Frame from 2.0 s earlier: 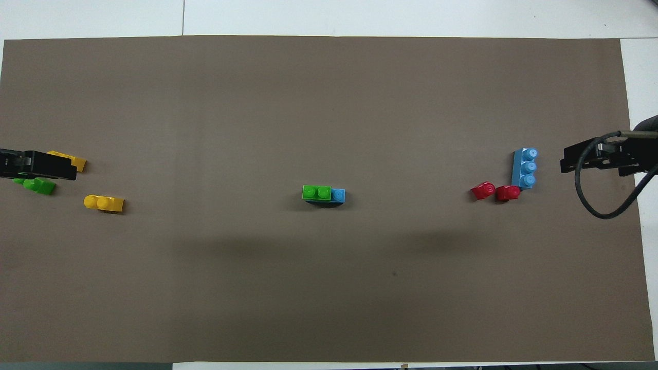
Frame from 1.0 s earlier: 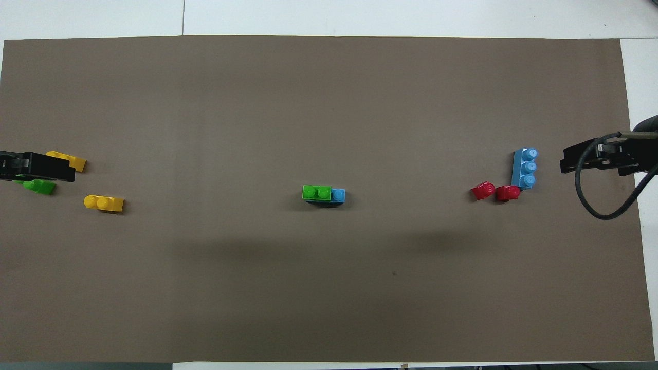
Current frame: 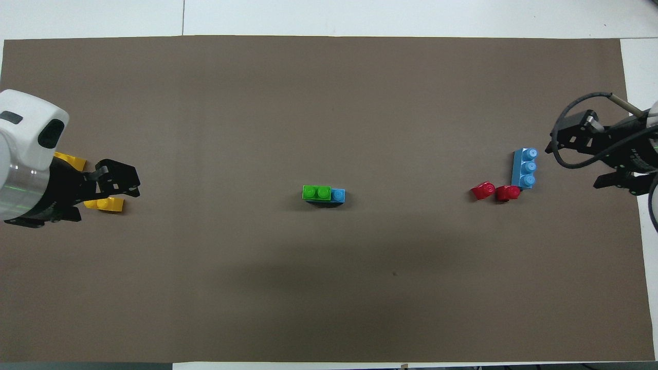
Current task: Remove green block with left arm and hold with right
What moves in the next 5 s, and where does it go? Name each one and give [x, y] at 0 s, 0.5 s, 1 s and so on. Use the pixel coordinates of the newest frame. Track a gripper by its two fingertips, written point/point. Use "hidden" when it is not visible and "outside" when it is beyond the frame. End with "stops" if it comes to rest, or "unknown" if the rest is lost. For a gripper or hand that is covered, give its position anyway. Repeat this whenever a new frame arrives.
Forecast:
robot's left gripper: [155, 191]/[107, 224] [210, 181]/[187, 231] [260, 187]/[250, 236] [292, 179]/[287, 223] [302, 180]/[300, 222] [300, 178]/[302, 218] [306, 172]/[308, 211] stops
robot's right gripper: [559, 192]/[523, 151] [491, 200]/[474, 152] [444, 191]/[437, 145] [409, 191]/[406, 151] [387, 196]/[388, 157] [367, 200]/[369, 163] [351, 204]/[354, 168] [345, 206]/[348, 173] [336, 209]/[339, 176] [335, 209]/[338, 177] [333, 198]/[335, 185]

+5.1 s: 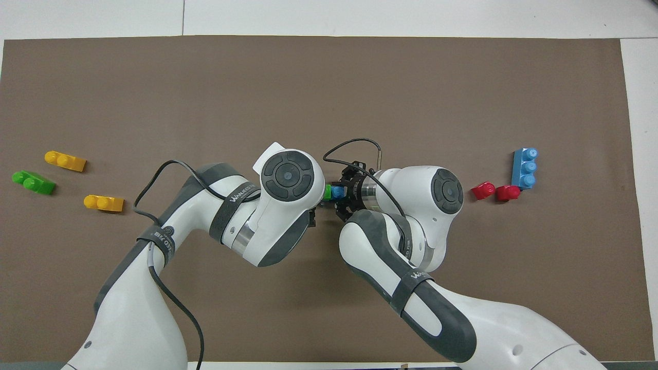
green toy block: [318, 191] [319, 189] [319, 189] [317, 187] [274, 174] [214, 159] [161, 155] [133, 155] stops
long blue toy block: [326, 193] [326, 192] [326, 192] [326, 191] [342, 174] [419, 149] [456, 143] [464, 141] [471, 145] [471, 151] [471, 152]
robot's left gripper: [307, 173]/[309, 210] [308, 171]/[311, 208] [309, 180]/[309, 194] [307, 177]/[308, 192] [267, 165]/[267, 181] [205, 148]/[203, 163] [148, 144]/[141, 158] [120, 143]/[113, 156] [127, 141]/[120, 153] stops
robot's right gripper: [333, 198]/[335, 185] [333, 198]/[335, 185] [333, 198]/[335, 185] [334, 197]/[335, 184] [344, 187]/[346, 173] [427, 155]/[427, 141] [470, 145]/[469, 130] [472, 148]/[471, 135] [479, 152]/[478, 139] [479, 157]/[478, 141] [484, 164]/[481, 132]

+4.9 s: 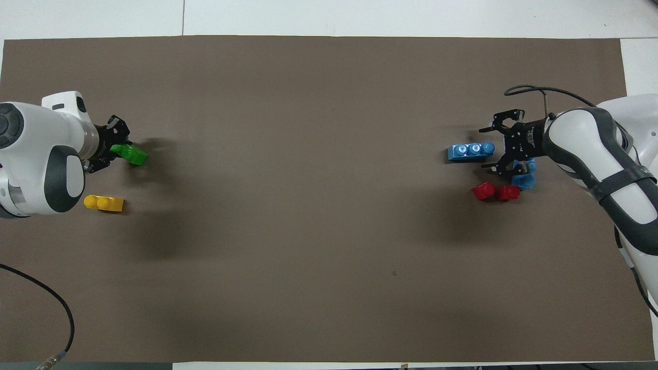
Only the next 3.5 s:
robot's left gripper: [126, 141]/[119, 152] [127, 135]/[113, 157] [115, 120]/[95, 152] [109, 123]/[76, 150] [93, 144]/[45, 156] [87, 165]/[34, 175] [79, 168]/[24, 173] [74, 167]/[17, 170]
robot's right gripper: [483, 164]/[480, 132] [490, 161]/[487, 128] [528, 166]/[512, 126] [600, 168]/[555, 147] [632, 158]/[576, 158] stops

